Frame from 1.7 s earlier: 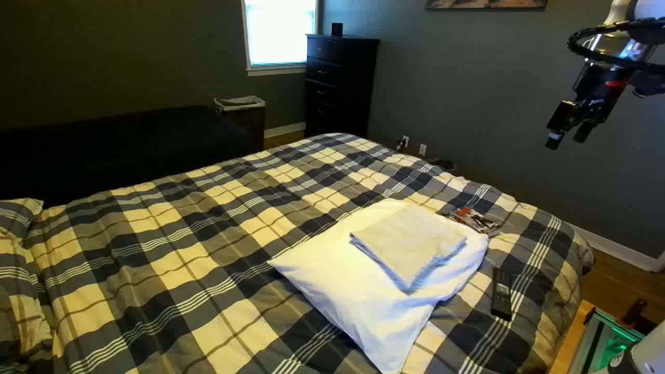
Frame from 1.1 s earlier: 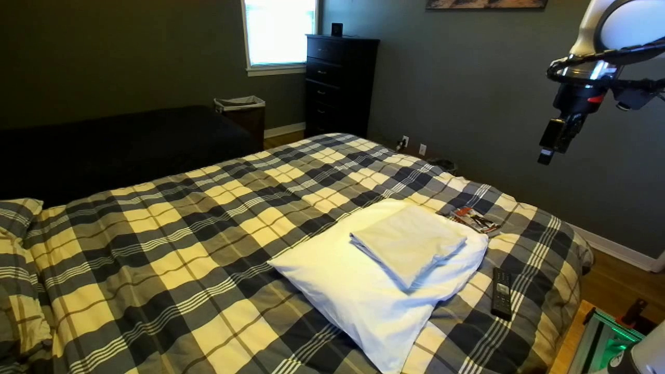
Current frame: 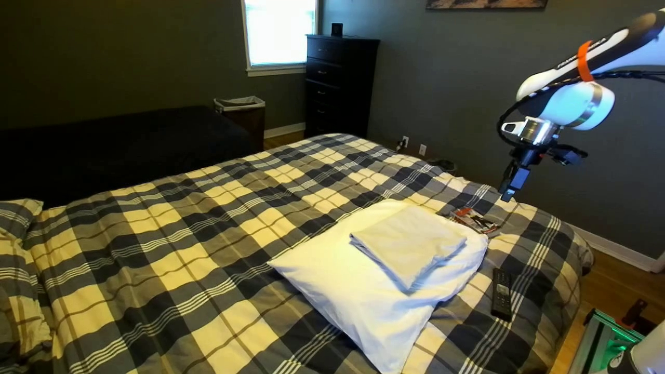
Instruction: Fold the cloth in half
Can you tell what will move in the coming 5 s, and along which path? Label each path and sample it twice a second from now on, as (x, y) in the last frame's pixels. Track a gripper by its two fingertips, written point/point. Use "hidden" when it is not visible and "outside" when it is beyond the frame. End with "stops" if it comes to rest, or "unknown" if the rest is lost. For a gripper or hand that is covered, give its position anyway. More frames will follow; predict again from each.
gripper: (501, 193)/(505, 201) (495, 196)/(498, 202) (483, 205)/(482, 210) (465, 216)/(461, 219) (455, 221)/(448, 222) (446, 221)/(438, 220) (439, 223)/(431, 222) (435, 225)/(428, 224) (433, 226)/(430, 225) (430, 223)/(429, 223) (423, 223)/(422, 223)

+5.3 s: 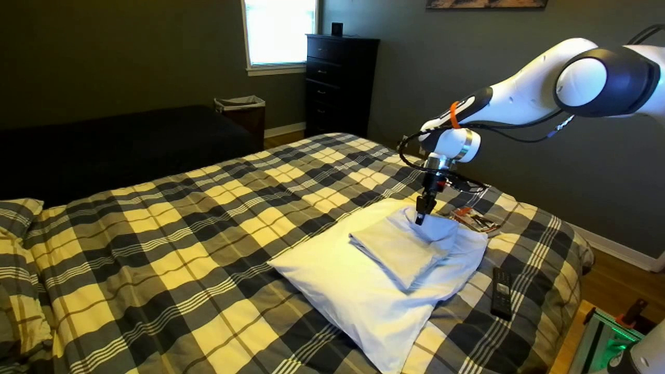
light grey cloth: (407, 243) (407, 243) (406, 245) (405, 245) (403, 245) (402, 244) (403, 245) (404, 245) (400, 246) (396, 249) (395, 251)
gripper: (421, 225)/(420, 225) (419, 227)/(419, 227) (413, 230)/(413, 230) (410, 232)/(409, 233) (410, 230)/(410, 231) (412, 228)/(412, 228) (414, 230)/(414, 230) (414, 230)/(414, 230) (408, 233)/(408, 234) (398, 236)/(398, 236) (391, 240)/(391, 241)

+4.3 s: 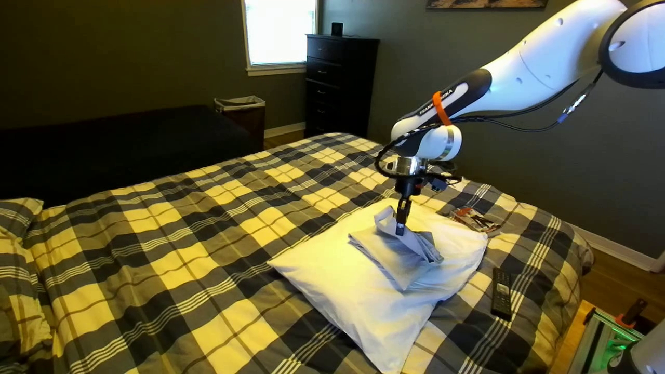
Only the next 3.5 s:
gripper: (401, 235)/(401, 235) (393, 239)/(393, 240) (390, 243)/(389, 244) (387, 244)/(387, 246) (385, 238)/(385, 248) (386, 227)/(385, 240) (397, 216)/(394, 229) (416, 205)/(411, 217)

